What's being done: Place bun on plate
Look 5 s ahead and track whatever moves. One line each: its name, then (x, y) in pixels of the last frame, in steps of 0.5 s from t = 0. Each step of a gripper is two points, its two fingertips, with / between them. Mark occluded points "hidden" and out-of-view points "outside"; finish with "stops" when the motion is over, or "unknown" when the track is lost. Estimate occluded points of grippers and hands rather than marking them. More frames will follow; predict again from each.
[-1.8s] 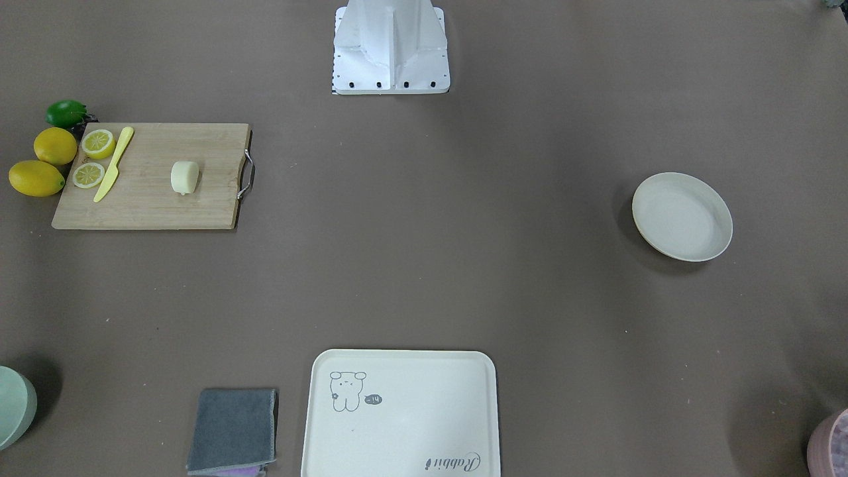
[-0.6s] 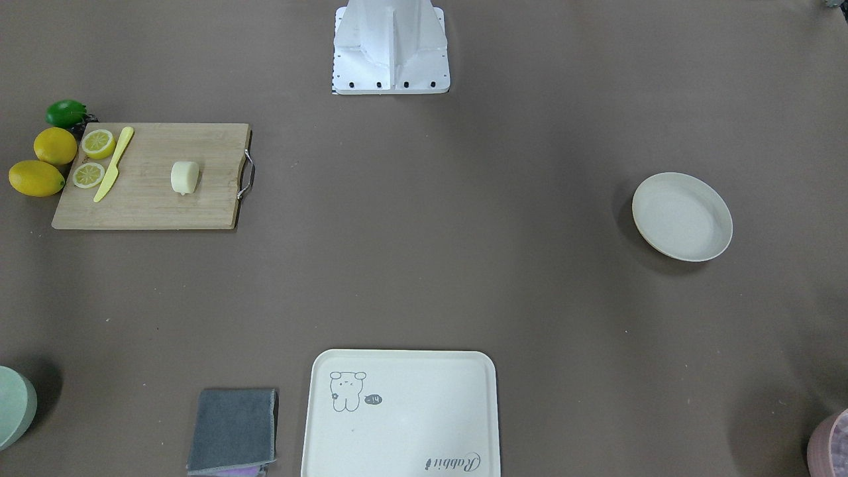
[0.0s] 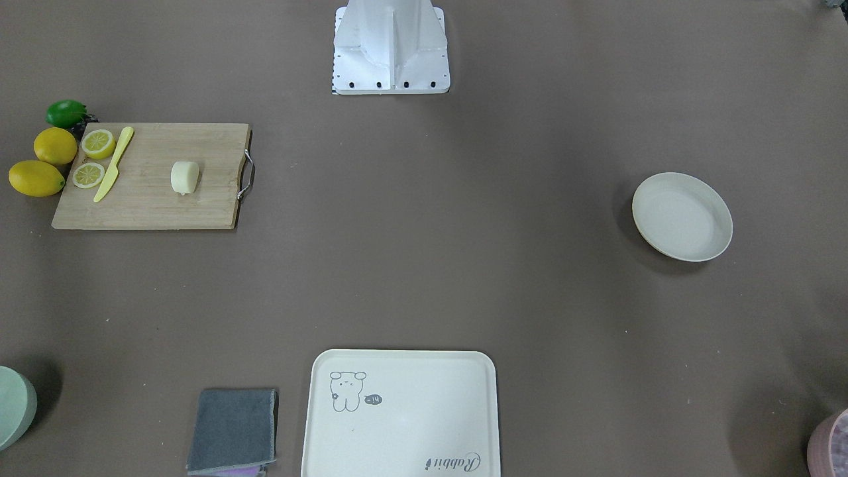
robot's left gripper: outside outside outside outside outside outside outside outside/(806, 253) (805, 252)/(759, 243) (784, 251)/(741, 238) (748, 250)/(710, 235)

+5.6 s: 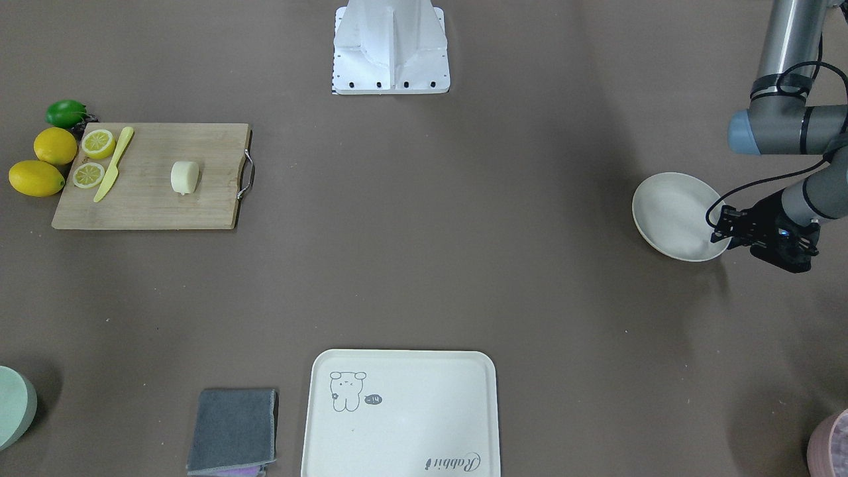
round white plate: (682, 217) (664, 231) (606, 241) (517, 233) (427, 224) (406, 219) (400, 214) stops
robot's left gripper: (737, 247)/(714, 237) (717, 249)/(714, 247) (664, 268)/(662, 267) (544, 260)/(542, 259) (471, 243)/(469, 242) (451, 229)/(446, 226) (482, 248)/(444, 226) (592, 291)/(542, 266) (685, 315)/(628, 289) (709, 323)/(649, 298) (721, 331)/(658, 308)
robot's right gripper: outside outside outside outside outside outside outside (93, 236)/(32, 252) (151, 198)/(99, 211) (201, 184)/(155, 193) (207, 181)/(161, 188)

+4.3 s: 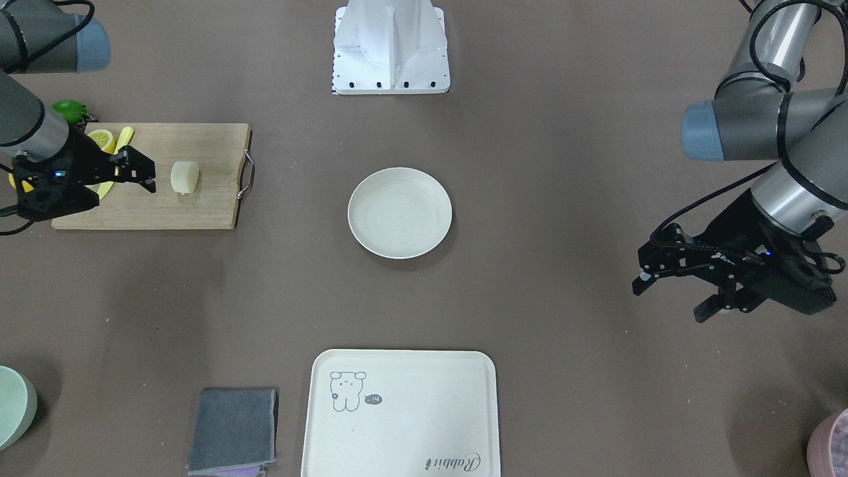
small white bun: (186, 176) (186, 176) (186, 178) (199, 187) (225, 204) (271, 217) (361, 217) (386, 204) (394, 209) (403, 215) (407, 217)
robot's left gripper: (702, 319)/(643, 294) (718, 328)/(656, 305) (726, 338)/(663, 316) (730, 341)/(667, 318) (735, 337)/(671, 315) (739, 327)/(677, 306) (740, 322)/(678, 301) (746, 321)/(685, 301) (772, 325)/(708, 306) outside/(799, 313) outside
robot's right gripper: (184, 188)/(136, 198) (210, 182)/(164, 189) (209, 182)/(171, 187) (200, 191)/(191, 192) (214, 217)/(207, 218) (294, 225)/(289, 227) (372, 223)/(367, 225) (408, 200)/(403, 203) (423, 182)/(393, 202) (390, 201)/(346, 231) (220, 272)/(162, 304)

